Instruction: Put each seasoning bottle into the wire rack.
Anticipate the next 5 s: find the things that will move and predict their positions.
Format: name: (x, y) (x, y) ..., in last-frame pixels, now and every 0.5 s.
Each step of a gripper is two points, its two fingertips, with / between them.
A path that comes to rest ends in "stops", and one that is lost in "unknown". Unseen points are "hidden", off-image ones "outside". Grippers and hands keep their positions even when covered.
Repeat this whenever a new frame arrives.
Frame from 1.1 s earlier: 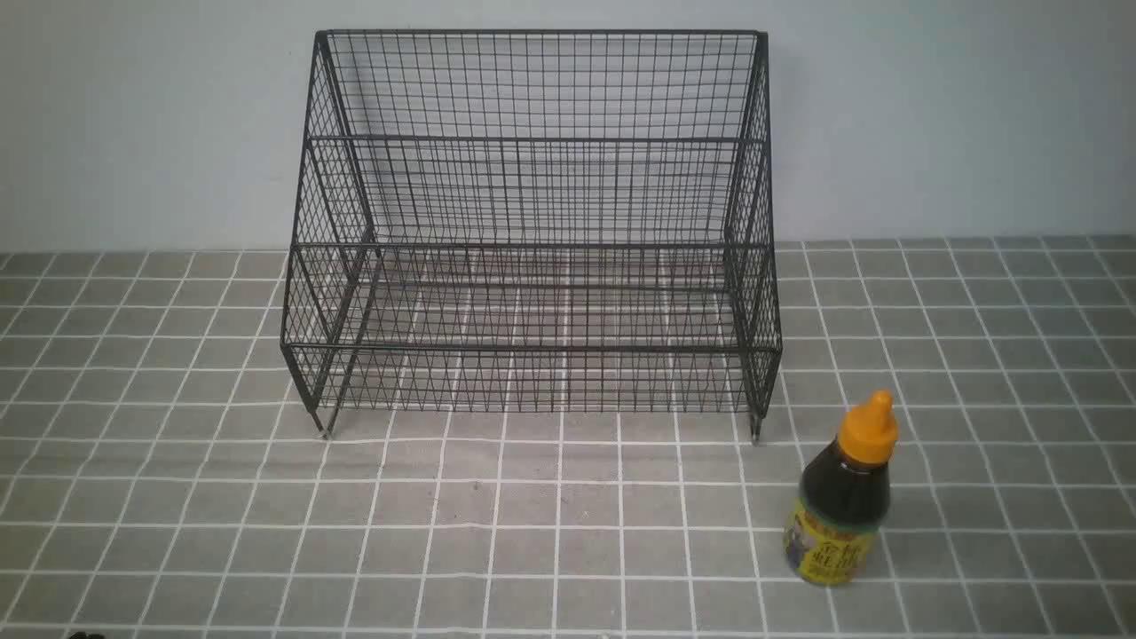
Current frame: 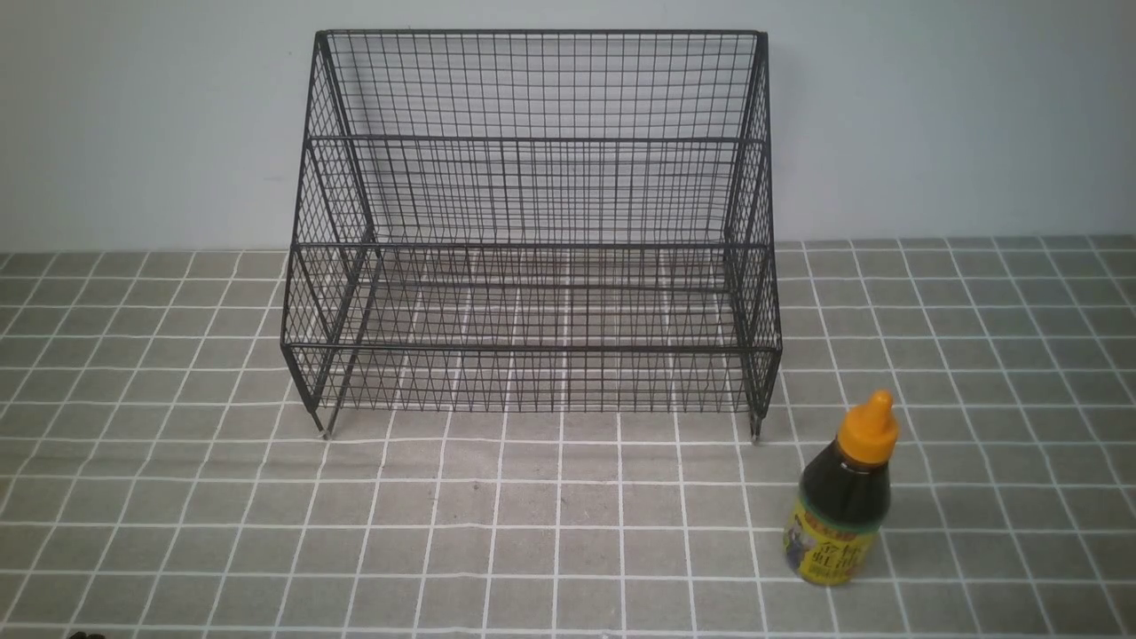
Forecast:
dark sauce bottle with orange cap and yellow label: (841, 497) (841, 497) (841, 497) (841, 497) (840, 488) (834, 422) (827, 356) (811, 295) (730, 271) (687, 285) (683, 308)
black robot gripper: outside outside outside outside (934, 357)/(945, 331) (885, 316)/(909, 284) (836, 275)/(873, 236) (781, 237)/(829, 194) (693, 216)/(733, 183) (639, 217)/(682, 182) (648, 140)/(693, 100)

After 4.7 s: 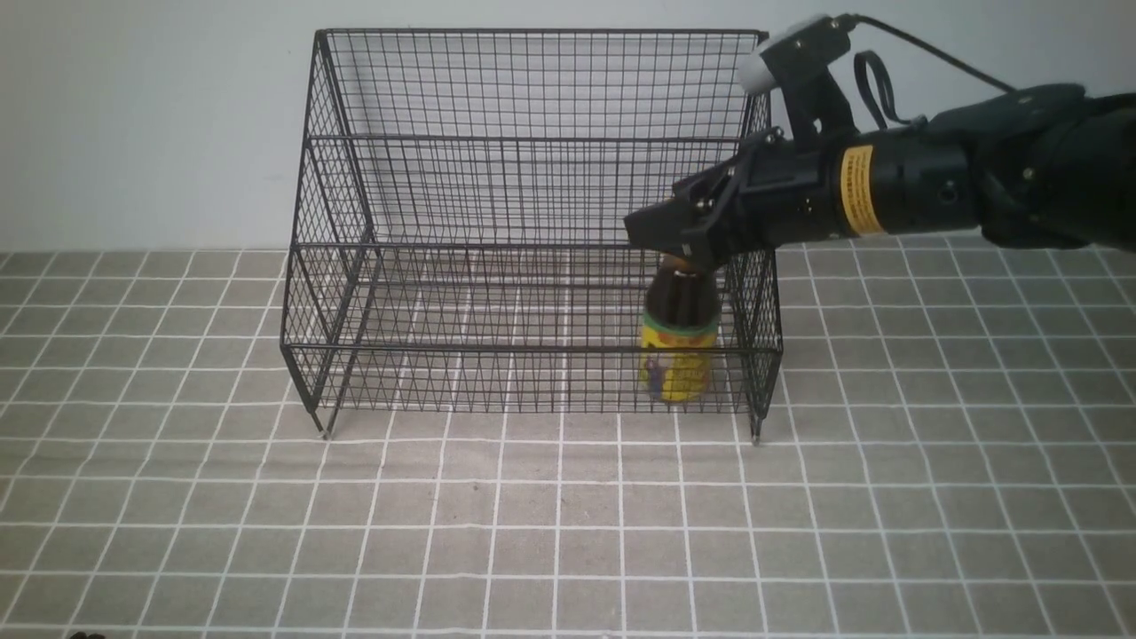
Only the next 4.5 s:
black robot gripper: (628, 227)/(676, 186) (666, 64)/(708, 25) outside outside outside outside outside outside outside outside

